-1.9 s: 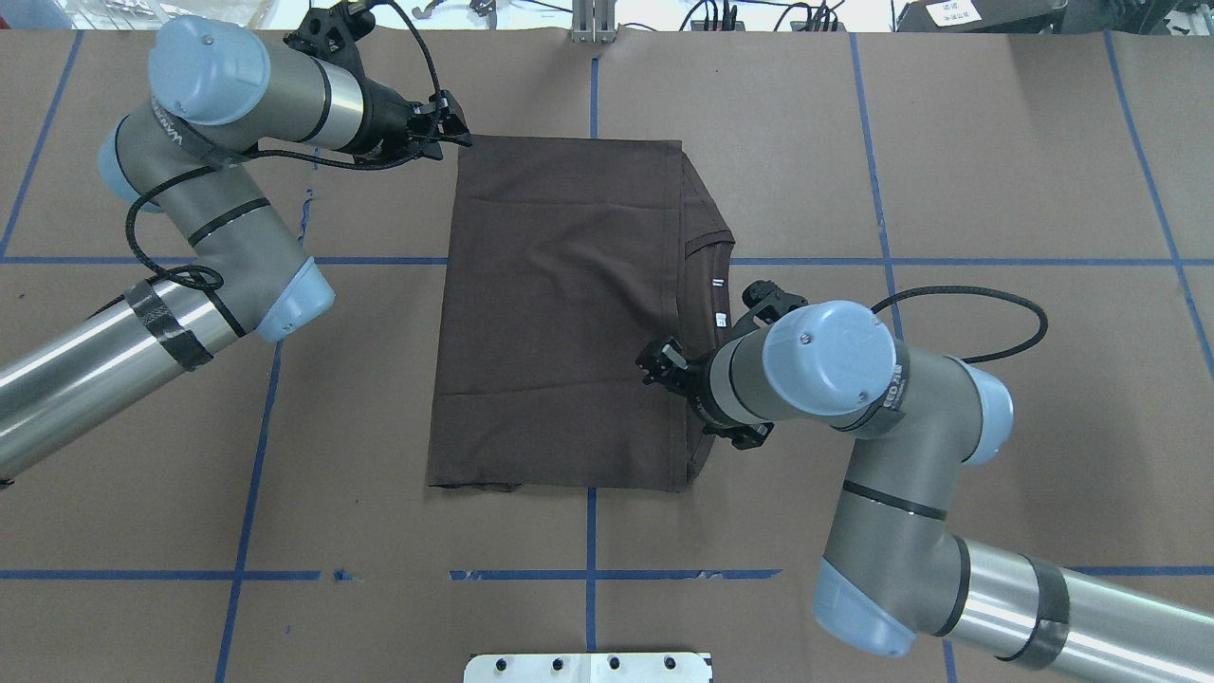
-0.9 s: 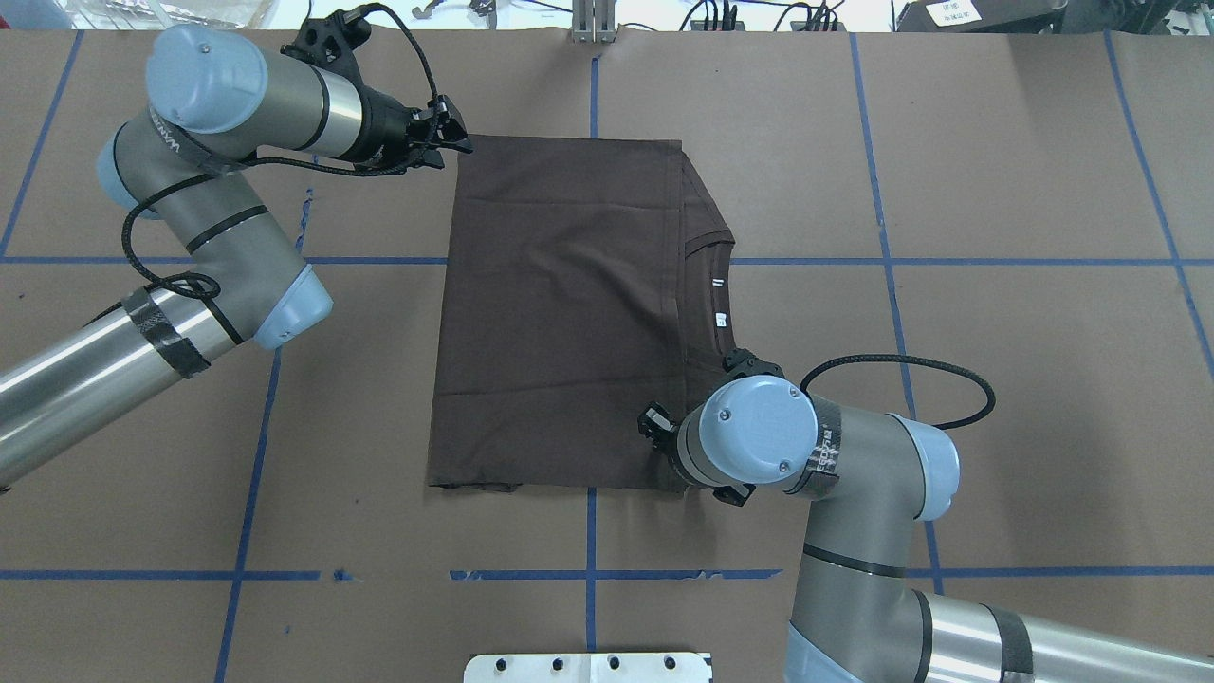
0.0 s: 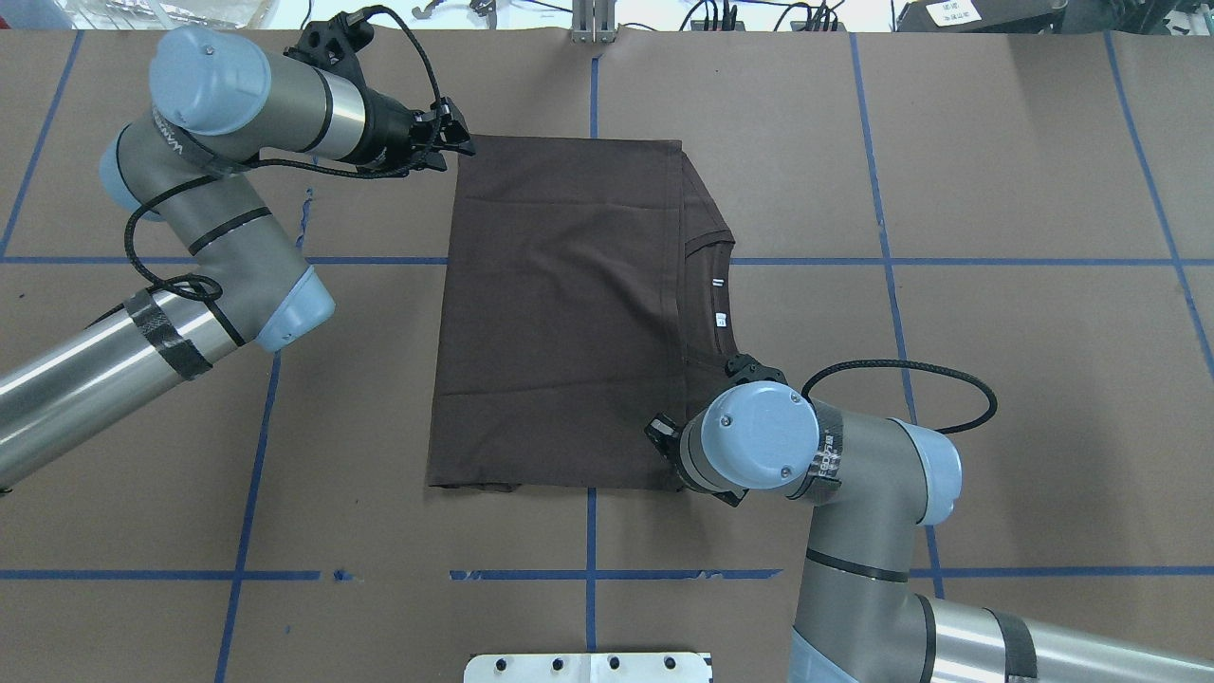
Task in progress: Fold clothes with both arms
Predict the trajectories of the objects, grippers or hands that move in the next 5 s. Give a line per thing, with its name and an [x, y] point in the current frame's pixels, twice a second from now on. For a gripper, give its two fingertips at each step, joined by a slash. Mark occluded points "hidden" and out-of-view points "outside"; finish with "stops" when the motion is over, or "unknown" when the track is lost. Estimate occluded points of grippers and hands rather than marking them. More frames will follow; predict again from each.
dark brown T-shirt: [575, 315] [575, 315] [575, 315] [575, 315] [575, 316] [578, 318] [583, 324] [590, 333] [596, 340] stops
robot's left gripper: [446, 163]/[473, 149] [447, 163]/[473, 148] [447, 163]/[473, 148] [447, 163]/[473, 148] [447, 163]/[473, 148] [444, 193]/[470, 176] [450, 353]/[478, 335] [471, 484]/[500, 465] [447, 509]/[481, 488] [443, 517]/[478, 497] [451, 528]/[481, 510]
robot's right gripper: [682, 467]/[682, 467] [680, 466]/[681, 467] [666, 457]/[696, 481] [666, 462]/[696, 486] [679, 473]/[680, 474] [676, 467]/[677, 467] [705, 480]/[706, 481] [712, 487]/[713, 487] stops

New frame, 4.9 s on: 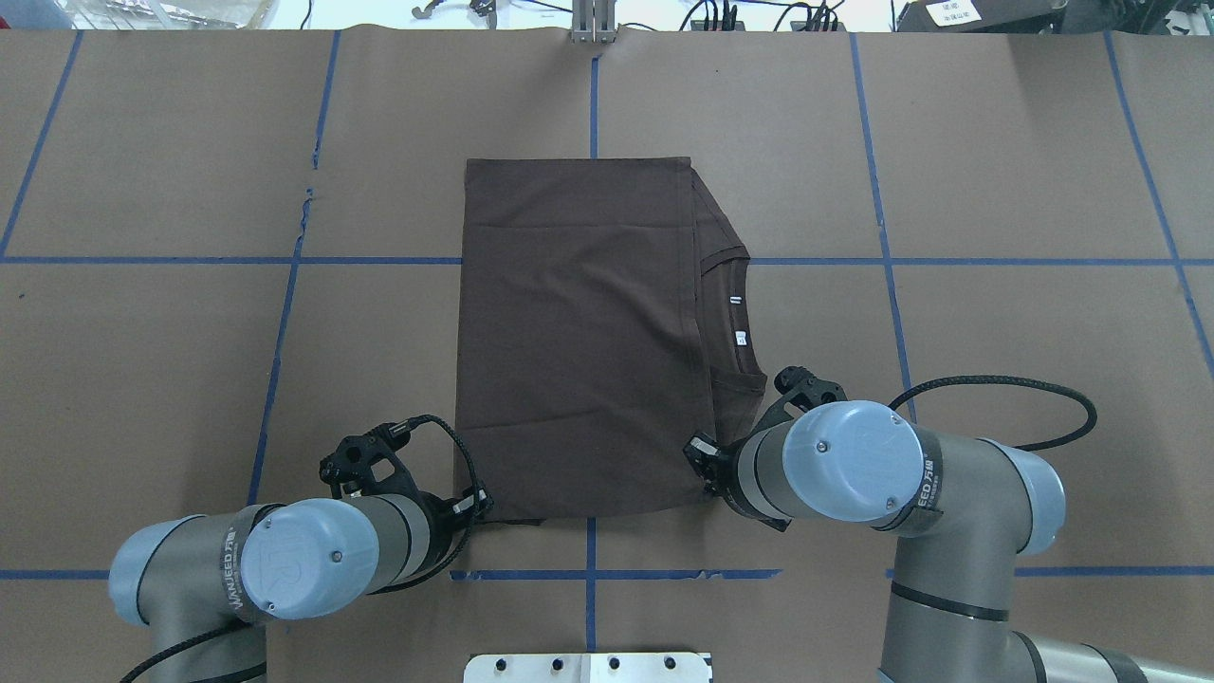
dark brown T-shirt: [596, 340] [600, 346] [605, 353] [610, 354] [612, 314] [611, 298] stops
robot's left gripper: [448, 527]/[480, 508] [468, 520]/[470, 519] [471, 517]/[472, 516] [469, 459]/[470, 458] [466, 308]/[467, 307] [476, 215]/[477, 214] [441, 142]/[474, 128] [365, 122]/[405, 109] [113, 90]/[154, 95] outside outside
robot's right gripper: [714, 486]/[715, 487] [715, 486]/[716, 487] [722, 516]/[723, 517] [743, 455]/[744, 456] [729, 303]/[730, 304] [711, 236]/[712, 236] [701, 158]/[725, 173] [766, 93]/[826, 126] [987, 73]/[1056, 91] outside outside

